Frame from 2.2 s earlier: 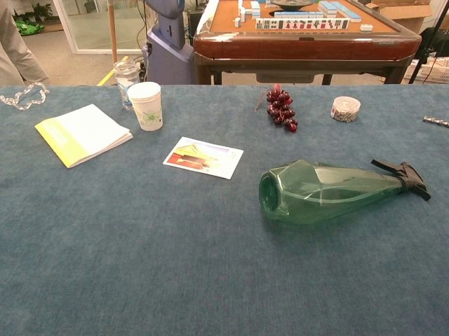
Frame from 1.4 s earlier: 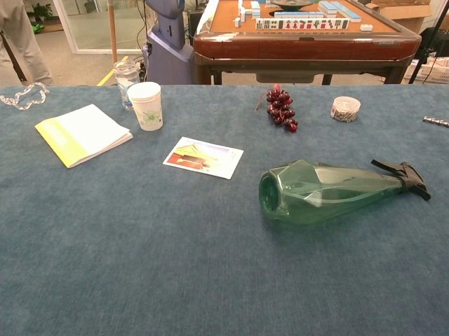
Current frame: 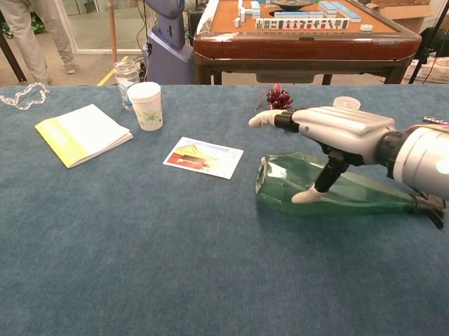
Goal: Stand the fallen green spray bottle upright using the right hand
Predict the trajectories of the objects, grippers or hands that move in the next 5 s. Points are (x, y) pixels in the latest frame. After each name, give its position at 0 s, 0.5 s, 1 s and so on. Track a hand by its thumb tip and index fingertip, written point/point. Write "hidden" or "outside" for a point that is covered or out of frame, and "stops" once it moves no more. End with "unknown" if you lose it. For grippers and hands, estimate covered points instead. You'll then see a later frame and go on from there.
green spray bottle: (337, 189) (338, 176) (338, 172) (338, 172) (338, 172) (331, 173) (312, 175) (302, 175) (305, 176) (313, 181) (318, 174)
right robot hand: (293, 200)/(250, 124) (273, 173)/(244, 108) (277, 124)/(248, 59) (364, 130)/(317, 65) (397, 154)/(339, 93) (376, 172)/(321, 115) (342, 177)/(288, 114) (296, 160)/(253, 110) (263, 142)/(234, 116) (270, 143)/(247, 122) (308, 133)/(277, 103)

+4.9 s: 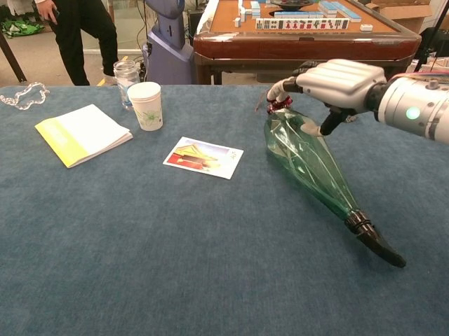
green spray bottle: (319, 173) (313, 180) (309, 182) (307, 183) (307, 183) (304, 184) (295, 167) (284, 120) (296, 97) (311, 99) (311, 112)
right robot hand: (302, 127)/(278, 100) (329, 156)/(272, 116) (343, 179)/(273, 147) (345, 198)/(275, 180) (338, 210)/(275, 202) (326, 210)/(278, 205) (312, 188)/(279, 178) (296, 132)/(269, 106) (306, 95)/(284, 66) (327, 85)/(303, 62) (319, 101)/(296, 83)

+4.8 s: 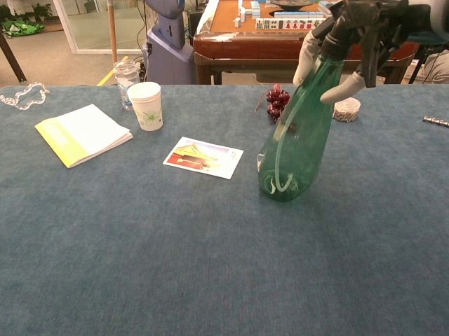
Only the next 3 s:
green spray bottle: (312, 112) (310, 112) (307, 110) (292, 108) stops
right robot hand: (322, 99)/(298, 83) (314, 106)/(292, 84) (322, 116)/(291, 82) (322, 119)/(290, 77) (336, 113)/(307, 62) (406, 15)/(401, 0) outside

